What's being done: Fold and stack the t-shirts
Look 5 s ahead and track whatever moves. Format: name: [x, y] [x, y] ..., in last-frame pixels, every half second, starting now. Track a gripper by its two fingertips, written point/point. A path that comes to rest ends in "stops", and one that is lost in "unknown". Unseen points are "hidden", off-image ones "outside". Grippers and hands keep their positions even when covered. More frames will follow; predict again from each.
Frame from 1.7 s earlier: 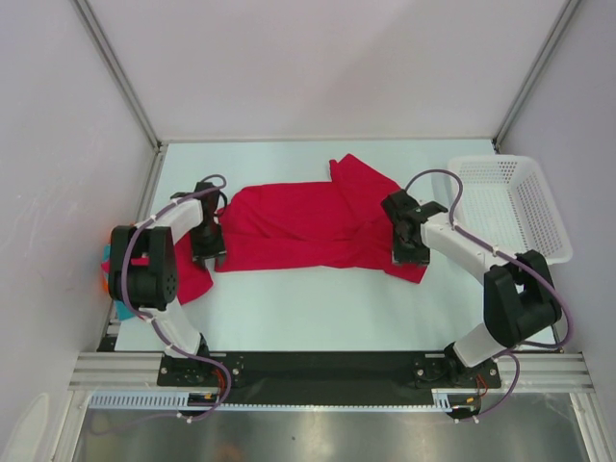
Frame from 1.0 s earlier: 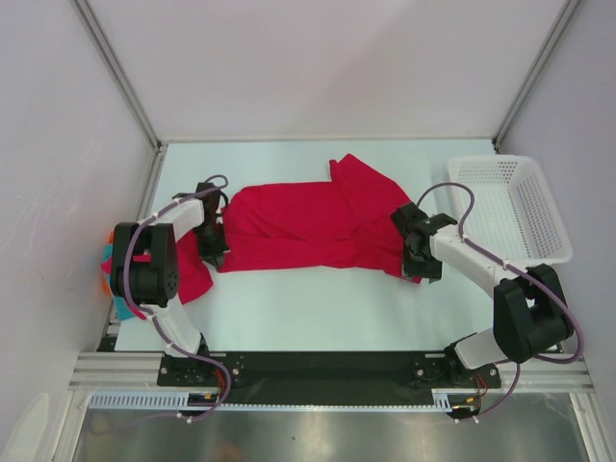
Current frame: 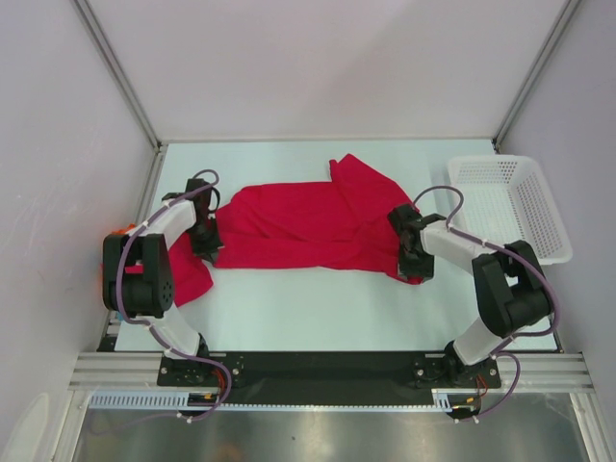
robot's left gripper: [214, 261]/[214, 261] [209, 261]/[209, 261] [211, 261]/[211, 261] [203, 258]/[211, 255] [207, 207]/[221, 202] [209, 188]/[227, 180] [228, 191]/[242, 182] [229, 194]/[243, 185] [231, 194]/[242, 187] [231, 194]/[242, 187] [233, 200]/[242, 194]
robot's right gripper: [410, 278]/[422, 279] [434, 270]/[434, 270] [438, 268]/[438, 268] [436, 259]/[448, 262] [409, 198]/[422, 202] [374, 166]/[387, 172] [369, 160]/[380, 167] [362, 157]/[372, 164] [350, 167]/[351, 168] [357, 168]/[357, 168] [370, 144]/[370, 144]

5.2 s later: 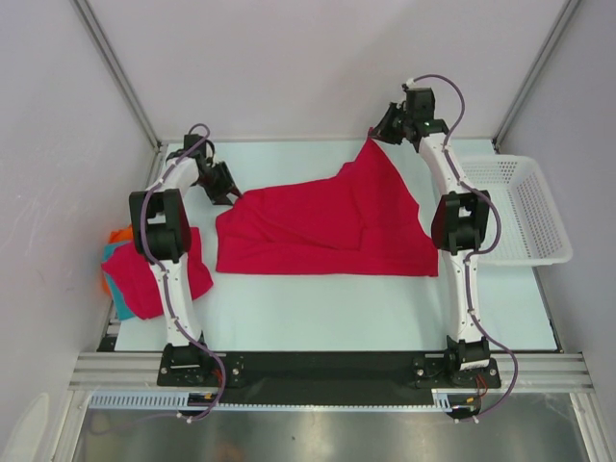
red t-shirt: [333, 224] [332, 226] [332, 227] [332, 227] [331, 226] [329, 219] [326, 221] [326, 232] [333, 236] [336, 241] [338, 242]
robot's left gripper: [233, 203]/[242, 197] [229, 183]/[239, 176] [235, 195]/[242, 189] [247, 199]/[247, 199] [241, 189]/[241, 189] [233, 184]/[233, 184] [229, 184]/[229, 184] [231, 202]/[231, 202] [233, 214]/[233, 214] [235, 223]/[235, 223] [235, 231]/[235, 231]
robot's right gripper: [371, 136]/[371, 136] [369, 146]/[369, 146] [369, 154]/[369, 154] [367, 154]/[367, 154] [371, 150]/[371, 150] [383, 146]/[383, 146] [387, 157]/[387, 157] [397, 189]/[397, 189] [410, 195]/[410, 195] [416, 208]/[416, 208] [419, 221]/[420, 222]

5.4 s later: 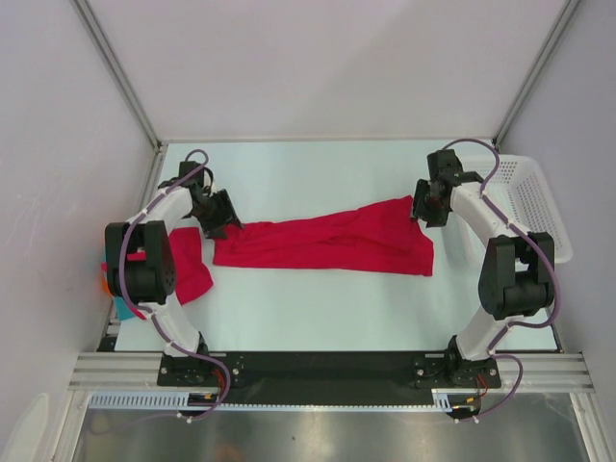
robot's left gripper: [227, 237]/[242, 228] [229, 237]/[243, 227] [240, 226]/[240, 226] [238, 222]/[238, 222] [225, 256]/[225, 256] [222, 262]/[222, 262] [224, 260]/[224, 260] stops
robot's right gripper: [413, 221]/[427, 225] [411, 217]/[424, 221] [410, 218]/[423, 221] [409, 218]/[422, 222] [407, 216]/[421, 219] [401, 210]/[415, 213] [358, 201]/[371, 202] [355, 211]/[369, 212] [362, 221]/[366, 221] [369, 224]/[369, 224] [368, 243]/[368, 243]

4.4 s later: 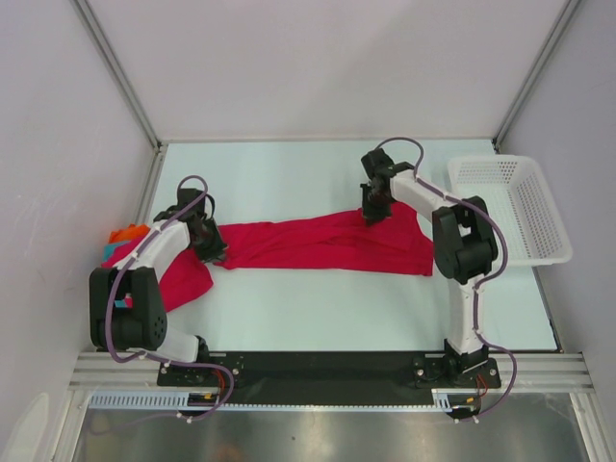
robot's right gripper: [368, 224]/[368, 224] [368, 238]/[368, 238] [372, 260]/[372, 260] [362, 246]/[374, 245] [373, 240]/[384, 239] [383, 244]/[383, 244] [400, 242]/[400, 242] [402, 245]/[411, 245] [399, 234]/[409, 234] [400, 238]/[409, 238] [410, 233]/[410, 233]

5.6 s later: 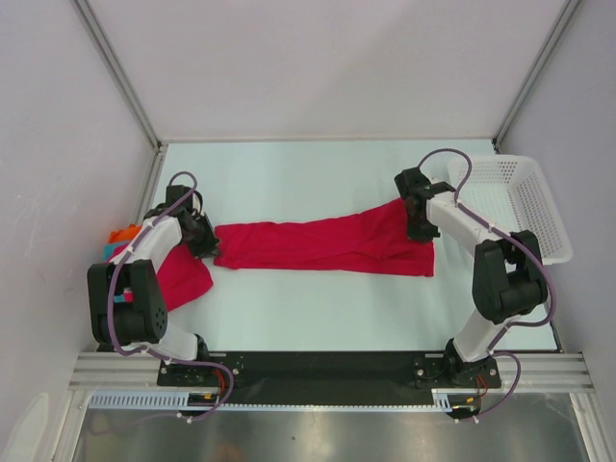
robot's right gripper: [425, 241]/[425, 241] [431, 252]/[431, 252] [434, 260]/[434, 260] [436, 262]/[443, 262] [429, 234]/[443, 234] [413, 240]/[425, 240] [410, 258]/[421, 258] [415, 263]/[426, 262] [403, 228]/[412, 227] [409, 249]/[417, 248] [411, 256]/[420, 255]

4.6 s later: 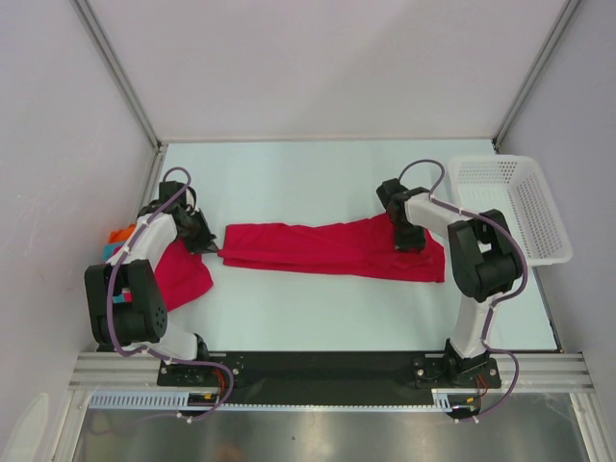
robot's right gripper: [409, 252]/[418, 251] [411, 256]/[419, 255] [407, 260]/[415, 259] [409, 276]/[417, 275] [404, 251]/[412, 250] [403, 242]/[410, 242] [403, 253]/[410, 252] [402, 261]/[409, 260] [400, 251]/[407, 250] [400, 265]/[406, 264] [400, 279]/[406, 278]

